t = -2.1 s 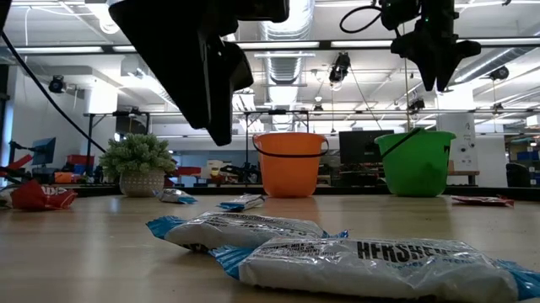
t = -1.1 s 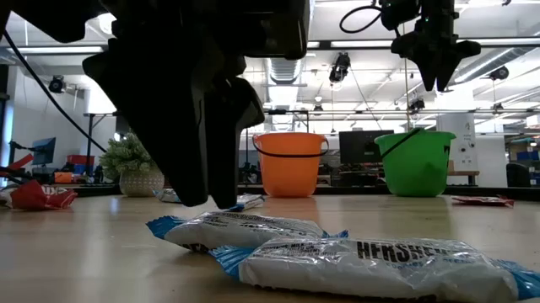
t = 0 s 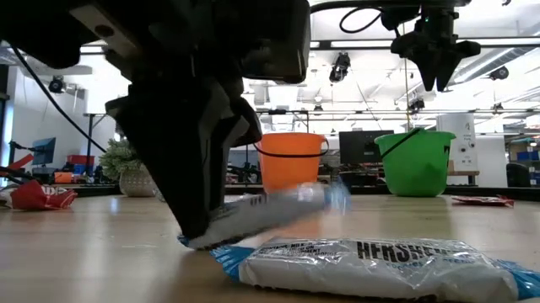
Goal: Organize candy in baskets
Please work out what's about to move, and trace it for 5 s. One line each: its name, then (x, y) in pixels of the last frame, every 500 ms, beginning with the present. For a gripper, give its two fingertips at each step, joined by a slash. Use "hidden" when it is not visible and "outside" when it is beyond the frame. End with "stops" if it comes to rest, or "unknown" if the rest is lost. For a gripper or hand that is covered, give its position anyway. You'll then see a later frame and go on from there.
white and blue Hershey's candy bar: (262, 215) (257, 191) (257, 153) (245, 99) (245, 49) (244, 14) (246, 6) (259, 16) (266, 4) (269, 6) (271, 7)
robot's left gripper: (192, 245)/(187, 246) (194, 236)/(194, 236) (192, 190)/(192, 190) (175, 124)/(175, 124) (180, 71)/(180, 71) (216, 29)/(216, 29) (227, 19)/(227, 19) (235, 37)/(235, 37) (259, 8)/(259, 8) (259, 17)/(259, 17) (261, 19)/(261, 19)
robot's right gripper: (430, 90)/(439, 90) (430, 90)/(440, 90) (430, 90)/(439, 90) (432, 86)/(441, 88) (434, 68)/(443, 73) (441, 38)/(449, 47) (405, 32)/(410, 47) outside/(338, 4) outside/(296, 16) outside/(278, 2) outside/(279, 16)

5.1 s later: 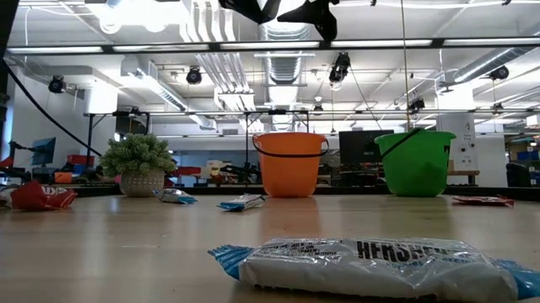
white and blue Hershey's candy bar: (272, 7) (274, 11) (282, 24) (297, 46) (304, 62) (310, 78) (307, 97) hidden hidden hidden hidden
robot's left gripper: (261, 19)/(261, 19) (261, 20)/(261, 20) (250, 31)/(250, 30) (231, 44)/(230, 44) (224, 45)/(224, 47) (210, 50)/(211, 54) (203, 55)/(204, 59) (203, 55)/(205, 59) (197, 56)/(198, 60) (195, 61)/(196, 62) (194, 44)/(195, 46)
robot's right gripper: outside/(278, 19) (274, 12)/(274, 13) (278, 16)/(279, 17) (298, 46)/(299, 46) (312, 65)/(312, 65) (314, 79)/(314, 80) (306, 92)/(306, 93) (299, 98)/(301, 99) (297, 80)/(303, 86) (297, 64)/(301, 71) (296, 58)/(299, 66)

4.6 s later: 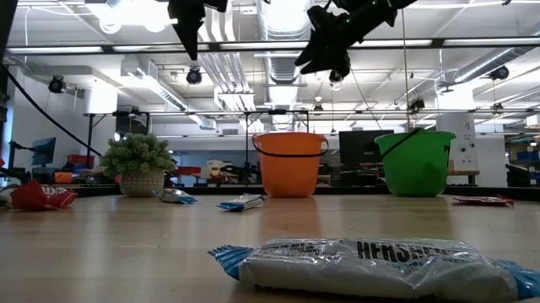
robot's left gripper: (194, 58)/(194, 60) (194, 39)/(195, 40) (176, 18)/(176, 15) outside outside outside outside (70, 46)/(73, 31) (69, 93)/(73, 79) (59, 117)/(61, 102) (48, 140)/(47, 125)
robot's right gripper: (297, 65)/(301, 71) (295, 55)/(297, 64) (291, 52)/(294, 62) (279, 33)/(282, 45) (273, 25)/(276, 38) (270, 21)/(274, 35) (266, 14)/(271, 28) stops

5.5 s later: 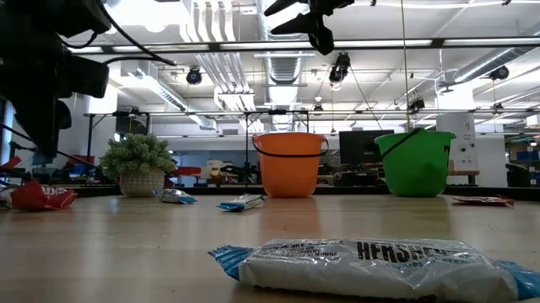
red candy packet: (41, 197) (40, 198) (38, 198) (36, 199) (66, 167) (96, 135) (140, 84) (193, 61) (222, 51) (229, 51) (236, 48)
robot's left gripper: (50, 156)/(46, 144) (51, 170)/(45, 162) (47, 186)/(43, 183) (38, 199)/(32, 200) (49, 208)/(48, 209) (86, 153)/(86, 153) (139, 87)/(139, 87) (195, 63)/(195, 63) (223, 55)/(223, 55) (231, 56)/(231, 56) (241, 49)/(241, 49)
robot's right gripper: (268, 16)/(273, 31) (268, 16)/(273, 31) (268, 16)/(273, 31) (267, 14)/(272, 29) (267, 14)/(272, 29) (267, 13)/(272, 28) (267, 11)/(272, 29) (258, 3)/(267, 27) (247, 19)/(257, 42) (245, 34)/(255, 55) (243, 35)/(251, 52)

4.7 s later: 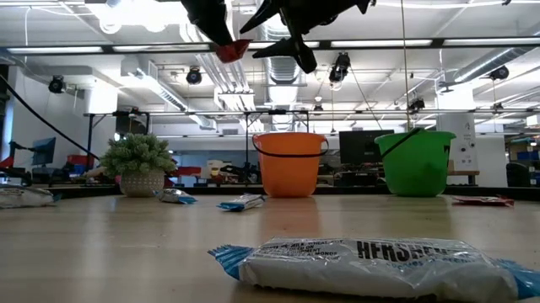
red candy packet: (231, 51) (239, 46) (241, 46) (245, 52) (286, 78) (337, 109) (380, 68) (436, 29) (525, 12) hidden hidden
robot's left gripper: (235, 54)/(235, 54) (245, 46)/(245, 46) (245, 46)/(245, 46) (244, 31)/(244, 27) (233, 27)/(233, 22) (224, 33)/(225, 32) (208, 41)/(207, 43) (201, 44)/(200, 46) (196, 45)/(195, 48) (196, 45)/(194, 48) (184, 49)/(181, 52)
robot's right gripper: (243, 34)/(254, 55) (244, 37)/(251, 50) (247, 43)/(248, 44) (249, 46)/(249, 47) (287, 88)/(288, 89) (336, 103)/(337, 103) (379, 62)/(380, 63) (432, 20)/(433, 21) outside outside outside

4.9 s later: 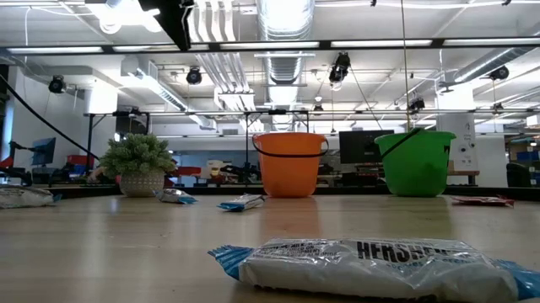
white and blue Hershey's candy bar: (242, 202) (242, 202) (242, 202) (242, 202) (242, 202) (242, 202) (242, 202) (245, 201) (260, 184) (274, 142) (287, 99)
robot's left gripper: (189, 48)/(186, 51) (166, 46)/(162, 46) (158, 35)/(154, 33) (154, 31)/(150, 29) stops
robot's right gripper: outside (497, 6)/(525, 18) (384, 53)/(404, 64) (269, 71)/(285, 85) (250, 129)/(273, 142) (243, 143)/(267, 157) (232, 177)/(257, 190) (240, 199)/(267, 209) (260, 224)/(266, 225) (266, 175)/(266, 175) (283, 102)/(283, 102)

